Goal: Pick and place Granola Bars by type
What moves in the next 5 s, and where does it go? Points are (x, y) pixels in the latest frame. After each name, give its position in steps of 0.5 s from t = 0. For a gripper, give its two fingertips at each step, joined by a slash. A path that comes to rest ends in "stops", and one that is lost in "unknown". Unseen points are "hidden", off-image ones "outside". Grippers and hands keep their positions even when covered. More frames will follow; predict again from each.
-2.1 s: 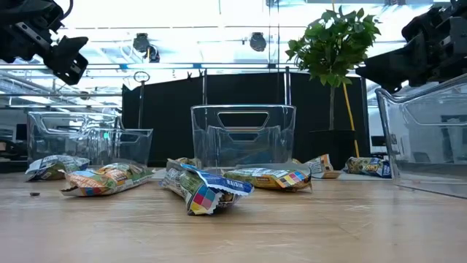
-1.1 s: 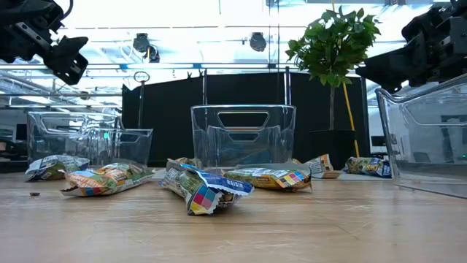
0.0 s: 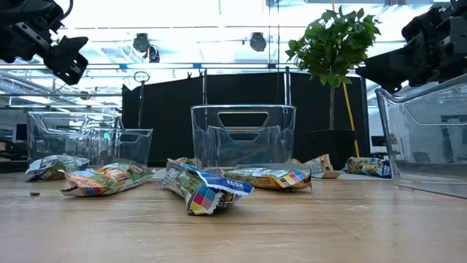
robot's left gripper: (85, 40)/(51, 9) (92, 28)/(57, 7) (104, 38)/(80, 19) (116, 79)/(109, 63) (148, 86)/(154, 76) (175, 117)/(184, 112) (172, 145)/(182, 142) (173, 156)/(184, 155) (175, 161)/(186, 160) (172, 162)/(182, 162) (173, 163)/(180, 162)

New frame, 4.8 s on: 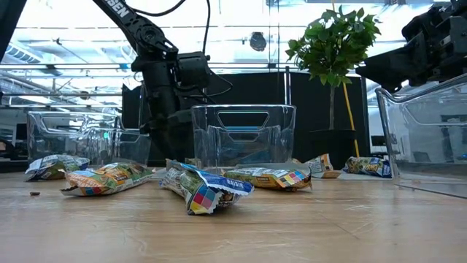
orange and green granola bar: (185, 164) (184, 164) (186, 163) (187, 151) (188, 109) (181, 93) (144, 89) (117, 96) (103, 121) (92, 145) (91, 148)
robot's left gripper: (172, 162)/(181, 162) (176, 162)/(179, 162) (180, 160)/(180, 160) (181, 143)/(181, 143) (179, 104)/(179, 104) (168, 93)/(168, 93) (138, 80)/(138, 80) (100, 101)/(100, 101) (93, 120)/(93, 120) (85, 142)/(86, 142) (85, 143)/(86, 143)

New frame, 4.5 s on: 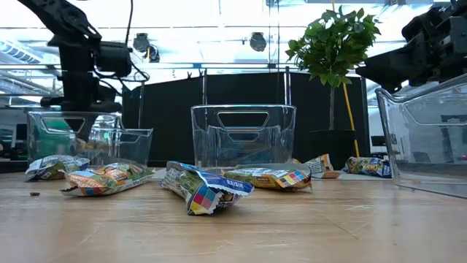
orange and green granola bar: (92, 145) (91, 148) (85, 158) (82, 162) stops
robot's left gripper: (85, 142)/(86, 142) (85, 143)/(86, 143) (91, 140)/(100, 142) (120, 105)/(128, 102) (135, 2)/outside (133, 44)/(116, 26) (128, 85)/(124, 62) (115, 124)/(120, 106) (124, 142)/(137, 130) (120, 169)/(134, 159) (122, 172)/(137, 162)

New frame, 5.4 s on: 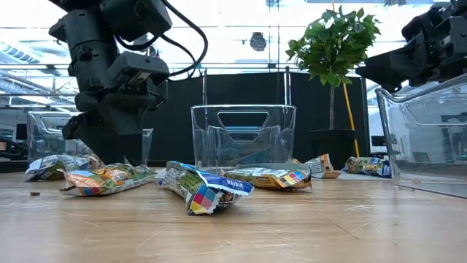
orange and green granola bar: (109, 179) (108, 179) (100, 175) (123, 172) (141, 108) (153, 81) (160, 81) (165, 81) (160, 82) (155, 76) (143, 83)
robot's left gripper: (124, 172)/(138, 162) (120, 172)/(134, 162) (125, 168)/(125, 167) (150, 155)/(150, 155) (159, 85)/(159, 85) (167, 60)/(167, 60) (176, 68)/(176, 68) (166, 66)/(166, 66) (157, 69)/(157, 69) (154, 62)/(154, 62) (137, 74)/(137, 74)

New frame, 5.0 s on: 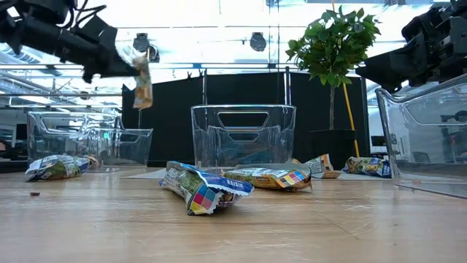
orange and green granola bar: (143, 83) (117, 118) (115, 142) (114, 157) (116, 161) stops
robot's left gripper: (137, 74)/(137, 74) (113, 109)/(113, 109) (117, 129)/(118, 129) (119, 129)/(126, 125) (152, 65)/(152, 57) (137, 28)/(133, 23) (123, 36)/(121, 33) (118, 50)/(117, 47) (114, 51)/(111, 48) stops
robot's right gripper: (362, 80)/(355, 86) (362, 80)/(355, 86) (362, 79)/(355, 86) (362, 79)/(355, 85) (362, 79)/(355, 86) (362, 79)/(355, 86) (362, 79)/(355, 86) (362, 79)/(355, 86) (362, 73)/(355, 78) (364, 41)/(356, 54) (336, 50)/(335, 62)

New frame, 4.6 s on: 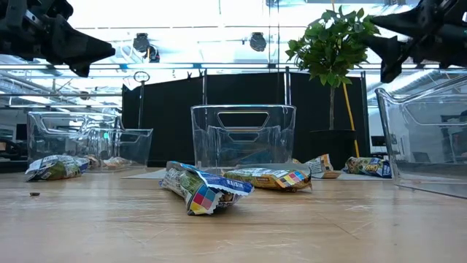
orange and white granola bar: (316, 167) (316, 167) (316, 167) (316, 168) (316, 168) (317, 168) (318, 168) (319, 167) (315, 146) (317, 141) (312, 117)
robot's right gripper: (365, 36)/(357, 49) (320, 60)/(322, 71) (299, 113)/(307, 120) (303, 144)/(313, 149) (307, 162)/(318, 165) (310, 164)/(316, 166) (317, 166)/(317, 166) (324, 166)/(324, 166) (314, 140)/(314, 140) (318, 143)/(318, 143) (310, 116)/(310, 116)

